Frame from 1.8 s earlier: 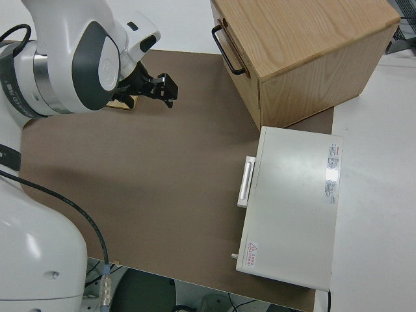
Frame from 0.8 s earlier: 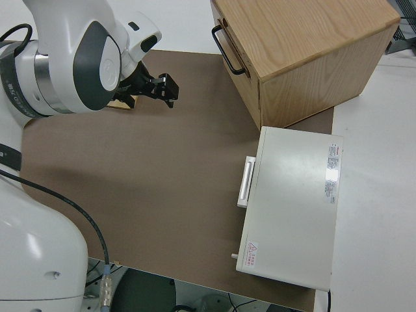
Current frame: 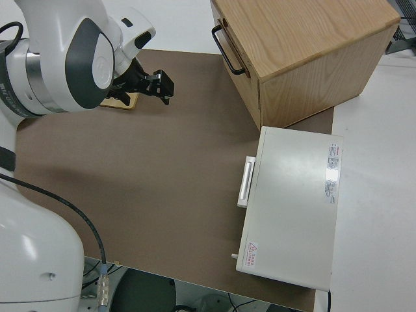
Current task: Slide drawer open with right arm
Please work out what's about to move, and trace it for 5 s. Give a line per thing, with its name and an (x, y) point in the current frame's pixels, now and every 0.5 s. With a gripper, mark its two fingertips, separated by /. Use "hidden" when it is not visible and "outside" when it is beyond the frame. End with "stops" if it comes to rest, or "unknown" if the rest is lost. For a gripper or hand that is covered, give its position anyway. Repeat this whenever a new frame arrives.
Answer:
robot's right gripper: (167, 103)/(131, 103) (167, 103)/(132, 104) (158, 98)/(126, 104) (148, 94)/(126, 107) (155, 87)/(141, 101) (152, 90)/(148, 105) (149, 85)/(150, 101) (150, 72)/(155, 92) (165, 53)/(172, 76) (189, 42)/(195, 66) (215, 35)/(219, 60)

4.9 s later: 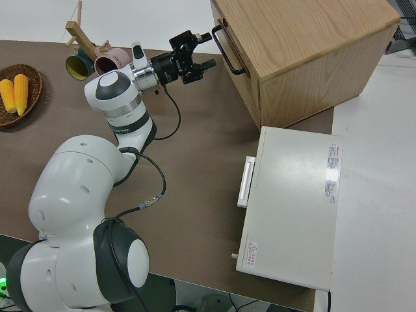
wooden drawer with black handle: (273, 39) (273, 39) (272, 39) (263, 43) (245, 51) (227, 59) (209, 68) (196, 74) (191, 77) stops
small green tissue pack: hidden hidden hidden hidden (239, 65) (220, 74) (202, 82) (188, 88) (181, 92) stops
robot's right gripper: (212, 36)/(216, 60) (223, 37)/(226, 54) (230, 43)/(230, 48) (221, 47)/(222, 52) (197, 58)/(198, 63) (171, 70)/(172, 75) (157, 76)/(158, 80) (140, 84)/(142, 88) (138, 86)/(139, 90) (130, 78)/(136, 92) (124, 72)/(134, 93)

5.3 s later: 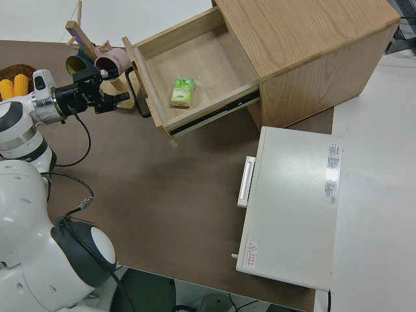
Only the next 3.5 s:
robot's right gripper: (119, 74)/(129, 94) (106, 81)/(118, 101) (98, 91)/(108, 112) (104, 96)/(103, 115) (121, 88)/(104, 105) (145, 96)/(115, 107) (169, 113)/(134, 115) (179, 124)/(143, 123)

